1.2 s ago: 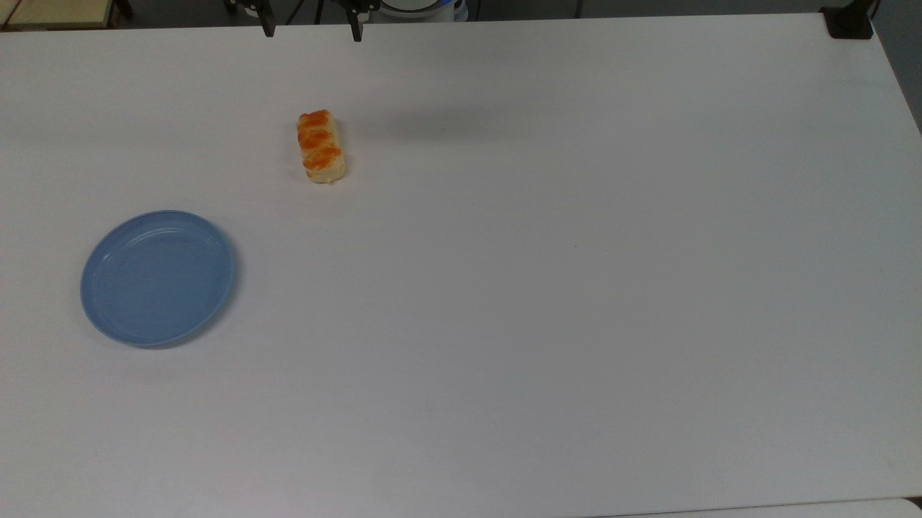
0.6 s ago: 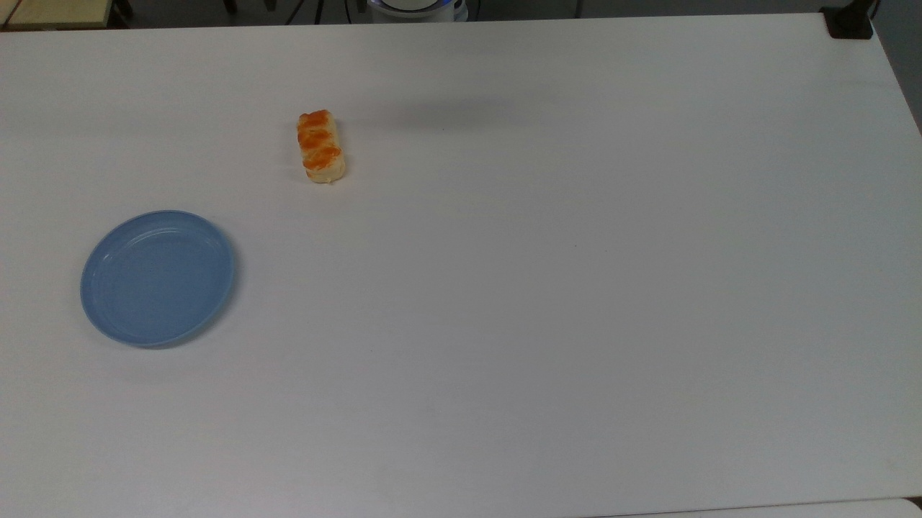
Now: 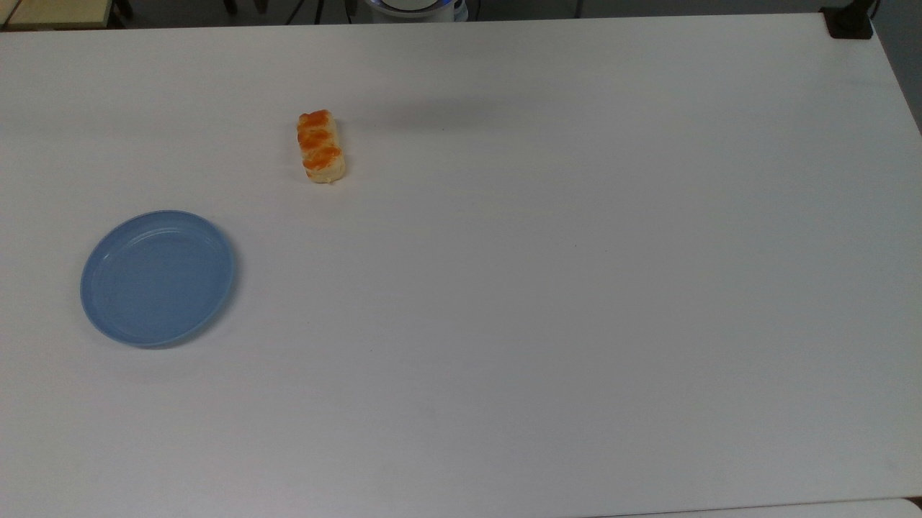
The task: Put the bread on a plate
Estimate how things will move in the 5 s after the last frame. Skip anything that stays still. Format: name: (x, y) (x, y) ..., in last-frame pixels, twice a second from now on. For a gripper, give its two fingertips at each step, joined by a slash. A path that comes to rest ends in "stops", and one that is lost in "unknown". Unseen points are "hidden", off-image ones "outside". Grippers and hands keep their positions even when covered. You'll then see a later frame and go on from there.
toasted bread roll: (321, 147) (321, 147) (321, 147) (321, 147) (318, 147) (305, 151) (247, 165) (176, 216) (157, 273) (156, 292) (156, 292)
gripper: (264, 9)/(345, 11) (261, 50)/(336, 45) (262, 132)/(327, 127) (276, 148)/(335, 142) (283, 153)/(340, 148) (307, 162)/(330, 159) (229, 170)/(257, 171) (169, 229)/(204, 234) (138, 279)/(182, 293) (110, 258)/(177, 282) (184, 114)/(258, 129)

